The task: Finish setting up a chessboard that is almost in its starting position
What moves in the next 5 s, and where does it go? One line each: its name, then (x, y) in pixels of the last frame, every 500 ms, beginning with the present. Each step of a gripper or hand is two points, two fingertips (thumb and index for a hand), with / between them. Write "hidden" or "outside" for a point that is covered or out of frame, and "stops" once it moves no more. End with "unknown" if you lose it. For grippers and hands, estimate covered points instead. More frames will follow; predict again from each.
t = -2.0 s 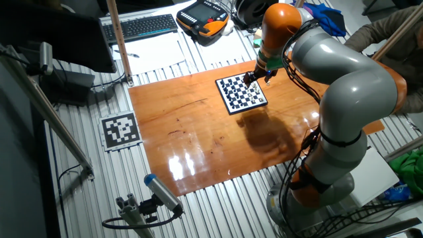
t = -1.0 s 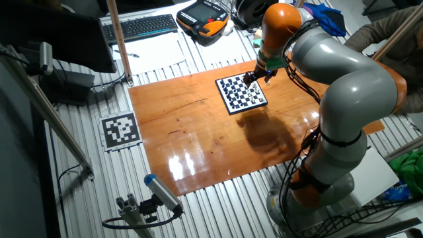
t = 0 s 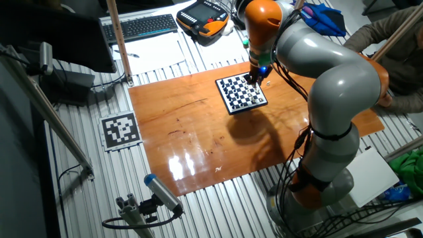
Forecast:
human hand on the right: (383, 97)/(377, 101) (383, 97)/(377, 101) (383, 97)/(377, 101) outside outside outside outside (379, 96)/(373, 99) (378, 94)/(371, 97) stops
gripper: (254, 86)/(259, 84) (256, 85)/(256, 85) (256, 85)/(256, 85) (256, 85)/(256, 85) (256, 85)/(256, 85) (257, 82)/(259, 81) (262, 78)/(264, 77) (266, 78)/(272, 76) stops

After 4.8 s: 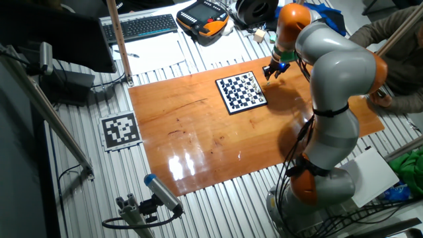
gripper: (267, 79)/(274, 78) (267, 78)/(275, 76) (266, 78)/(274, 76) (264, 81)/(272, 79) (263, 83)/(271, 81) (264, 83)/(271, 82) (265, 83)/(269, 82) (266, 83)/(268, 82) (266, 82)/(269, 81) (265, 85)/(267, 85) (263, 87)/(265, 87)

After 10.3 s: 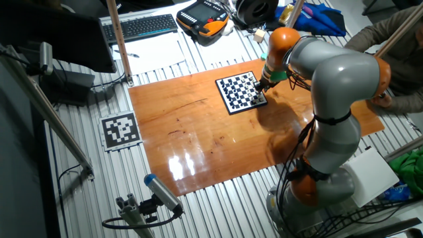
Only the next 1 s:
gripper: (259, 91)/(264, 90) (265, 83)/(266, 83) (272, 78)/(272, 78)

